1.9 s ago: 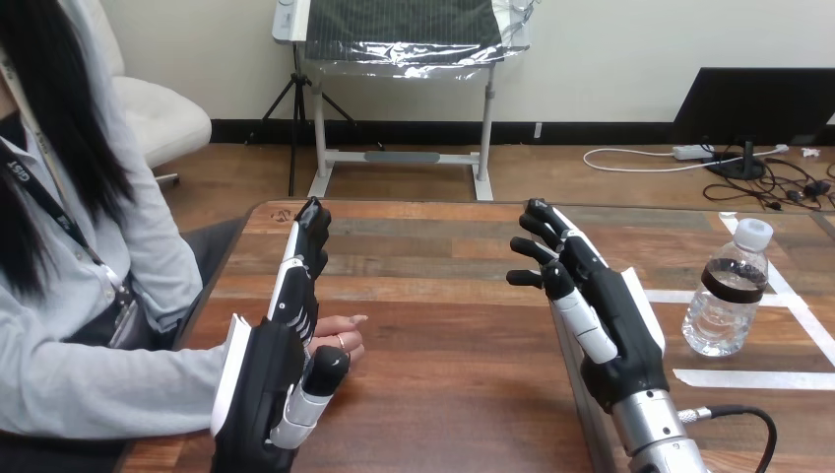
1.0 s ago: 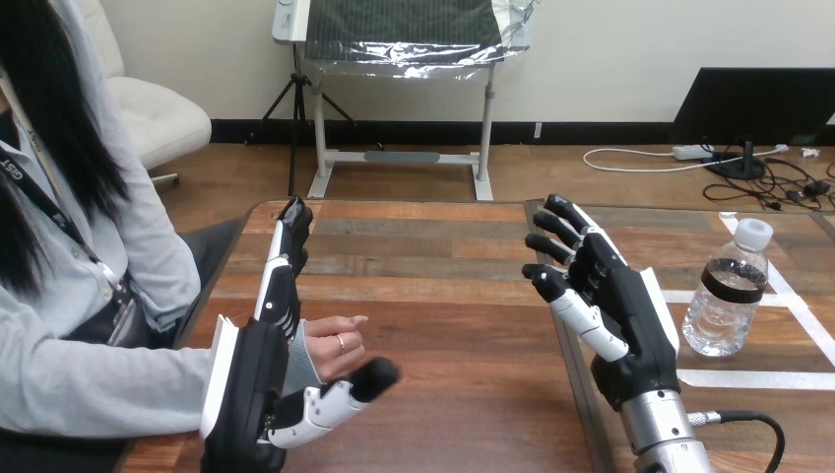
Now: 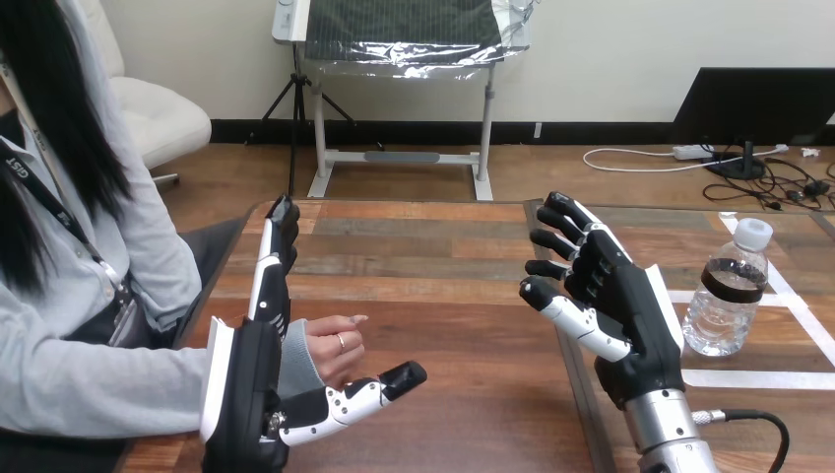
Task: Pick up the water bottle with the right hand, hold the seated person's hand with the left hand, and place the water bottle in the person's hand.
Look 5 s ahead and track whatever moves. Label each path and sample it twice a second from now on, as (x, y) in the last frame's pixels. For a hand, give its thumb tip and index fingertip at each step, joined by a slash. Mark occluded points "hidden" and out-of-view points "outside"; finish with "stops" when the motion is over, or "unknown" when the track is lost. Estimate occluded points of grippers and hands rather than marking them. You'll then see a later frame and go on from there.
right robot hand: (524, 285)/(551, 196) (526, 283)/(556, 193) (528, 281)/(562, 191) (540, 273)/(573, 192) (565, 264)/(587, 216) (566, 268)/(583, 257) (565, 266)/(592, 269) (563, 266)/(589, 265) (548, 276)/(568, 260) (547, 278)/(550, 232) (588, 255)/(574, 204)

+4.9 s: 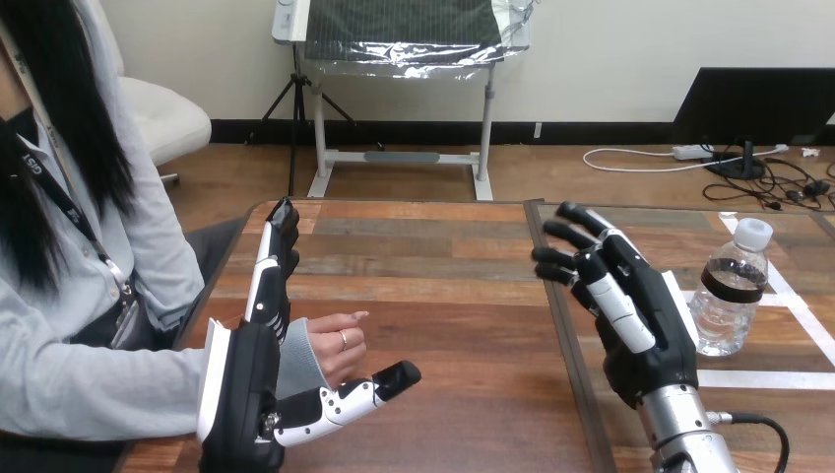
right robot hand: (583, 257)/(561, 208) (606, 244)/(625, 189) (629, 231)/(689, 171) (648, 229)/(715, 167) (676, 221)/(753, 158) (728, 205)/(822, 141) (755, 202)/(828, 146) (783, 199)/(833, 150) (807, 199)/(833, 162) (825, 200)/(833, 175) (824, 199)/(833, 187)

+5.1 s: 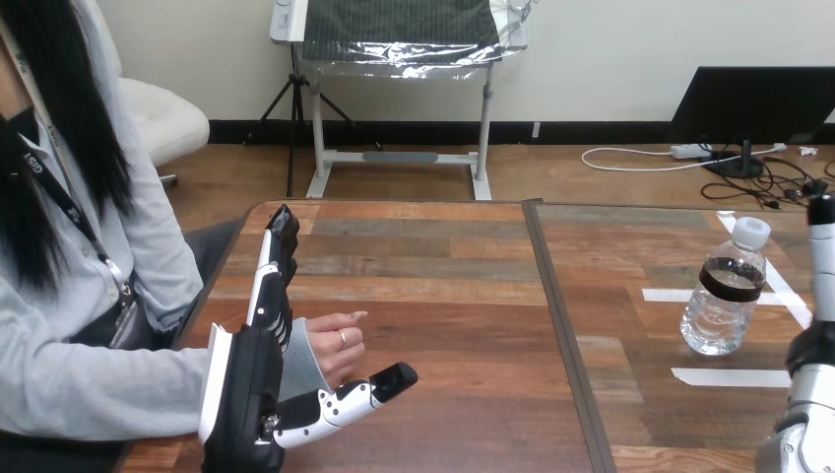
right robot hand: (819, 199)/(833, 189) (784, 203)/(833, 206) (748, 214)/(819, 221) (724, 222)/(799, 231) (705, 232)/(781, 247) (694, 242)/(769, 261) (686, 248)/(762, 268) (682, 251)/(760, 270) stops

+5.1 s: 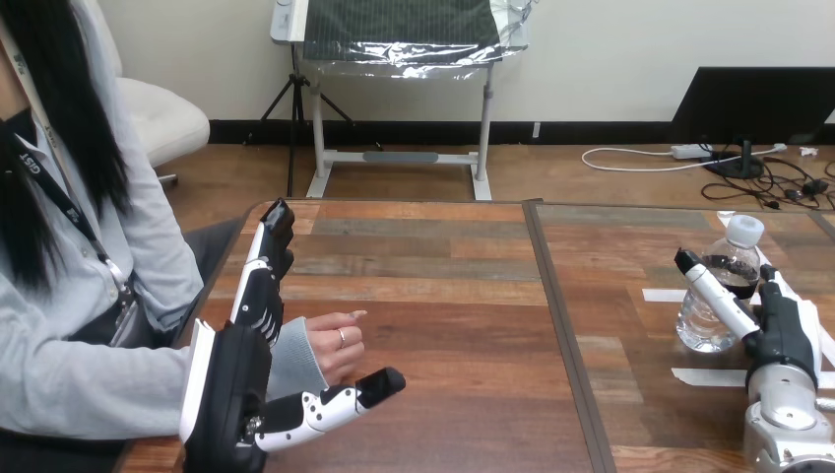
clear water bottle: (720, 287) (720, 287) (720, 287) (714, 285) (710, 283) (699, 283) (686, 287) (683, 289) (678, 287) (672, 284) (659, 274)
left robot hand: (399, 376)/(282, 201) (394, 387)/(278, 208) (393, 392)/(278, 213) (394, 395)/(279, 214) (391, 400)/(277, 219) (392, 407)/(279, 225) (397, 409)/(283, 220) (400, 411)/(289, 220) (400, 411)/(292, 220) (399, 411)/(295, 221) (401, 408)/(299, 222)
right robot hand: (681, 253)/(766, 268) (678, 257)/(767, 268) (669, 257)/(762, 265) (662, 256)/(756, 259) (658, 253)/(754, 253) (655, 250)/(748, 241) (657, 257)/(726, 243) (658, 258)/(722, 250) (655, 255)/(719, 252) (652, 253)/(716, 252) (643, 243)/(705, 244)

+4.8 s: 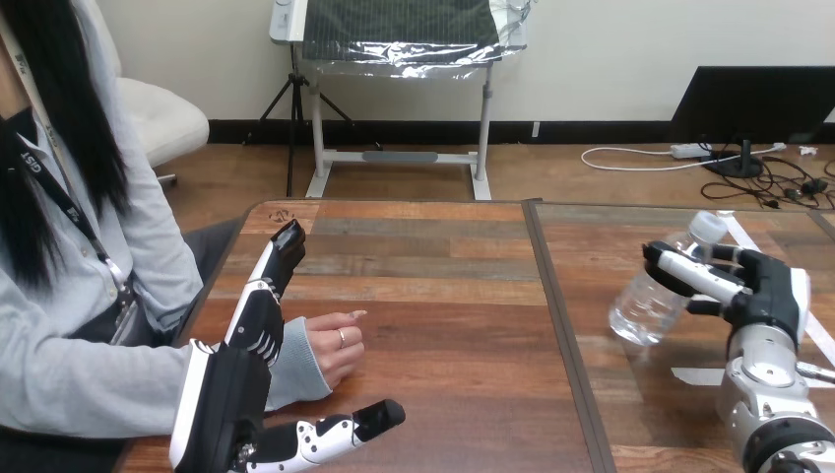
clear water bottle: (665, 281) (648, 264) (646, 246) (640, 237) (634, 228) (621, 225) (607, 224) (598, 219) (596, 215) (597, 208) (598, 196)
left robot hand: (399, 410)/(298, 221) (403, 405)/(301, 223) (398, 385)/(300, 221) (375, 383)/(284, 218) (352, 381)/(268, 215) (318, 389)/(266, 230) (281, 399)/(267, 250) (267, 397)/(271, 261) (261, 410)/(273, 284) (258, 429)/(272, 312) (259, 432)/(268, 323)
right robot hand: (648, 250)/(711, 251) (634, 234)/(695, 233) (637, 214)/(701, 214) (630, 205)/(695, 201) (624, 196)/(690, 188) (610, 195)/(677, 186) (594, 195)/(663, 187) (584, 191)/(654, 178) (581, 187)/(649, 172) (581, 180)/(649, 163) (580, 170)/(651, 149)
person's hand: (365, 312)/(361, 336) (365, 311)/(361, 336) (365, 312)/(361, 336) (365, 312)/(361, 336) (365, 312)/(361, 336) (366, 315)/(361, 338) (367, 319)/(361, 342) (369, 326)/(363, 346) (371, 329)/(365, 348) (377, 330)/(368, 350) (386, 335)/(374, 353)

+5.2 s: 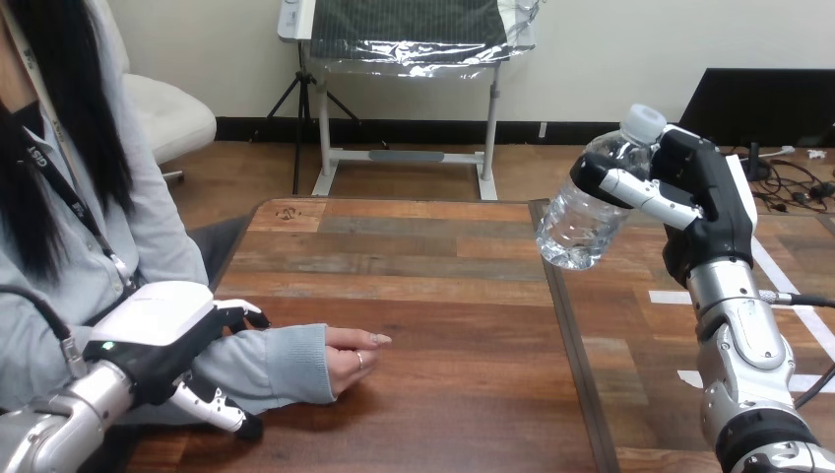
clear water bottle: (598, 191) (596, 189) (596, 192) (597, 193) (589, 196) (578, 202) (563, 215) (544, 229) (527, 246) (516, 269) (493, 285)
left robot hand: (260, 431)/(266, 324) (262, 427)/(269, 321) (261, 409)/(265, 319) (261, 398)/(263, 322) (263, 396)/(261, 324) (265, 398)/(262, 326) (266, 401)/(262, 327) (264, 406)/(261, 330) (270, 408)/(267, 327) (279, 396)/(277, 314) (286, 386)/(284, 303)
right robot hand: (579, 166)/(651, 142) (577, 165)/(650, 140) (577, 167)/(648, 142) (577, 169)/(649, 143) (570, 175)/(641, 147) (558, 184)/(627, 152) (541, 196)/(607, 161) (520, 211)/(584, 173) (503, 228)/(561, 194) (487, 252)/(541, 214) (462, 268)/(513, 228)
person's hand: (390, 338)/(376, 355) (394, 337)/(380, 354) (390, 332)/(378, 349) (390, 335)/(378, 351) (391, 335)/(380, 352) (391, 335)/(380, 353) (390, 331)/(380, 352) (387, 321)/(390, 356) (382, 303)/(420, 363) (383, 295)/(443, 357) (389, 298)/(449, 360)

